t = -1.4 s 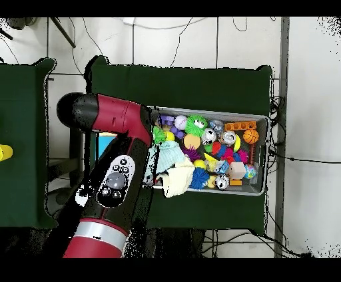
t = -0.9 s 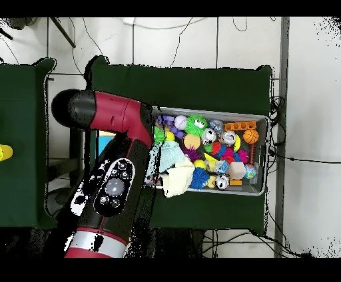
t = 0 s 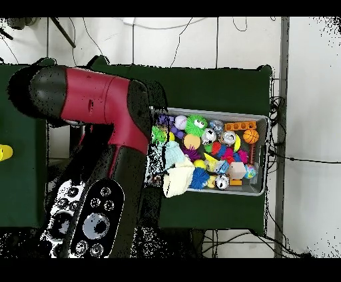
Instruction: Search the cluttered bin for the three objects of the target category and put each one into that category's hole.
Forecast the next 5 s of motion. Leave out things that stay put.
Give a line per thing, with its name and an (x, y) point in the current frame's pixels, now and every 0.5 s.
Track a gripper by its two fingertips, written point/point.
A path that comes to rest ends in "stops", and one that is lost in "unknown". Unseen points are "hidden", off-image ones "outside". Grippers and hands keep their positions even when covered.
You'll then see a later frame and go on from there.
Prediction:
gripper: (104, 96)/(117, 102) (117, 76)/(131, 84) (153, 66)/(166, 74) (161, 65)/(173, 73) (153, 63)/(165, 71) (149, 58)/(161, 64) (156, 52)/(169, 58) (194, 47)/(207, 54) (211, 60)/(224, 67) (196, 70)/(209, 76) (177, 70)/(190, 75)

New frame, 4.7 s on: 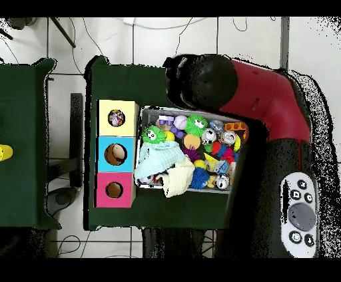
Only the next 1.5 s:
gripper: (188, 70)/(202, 75) (172, 72)/(185, 76) (168, 74)/(182, 77) (164, 76)/(178, 78)

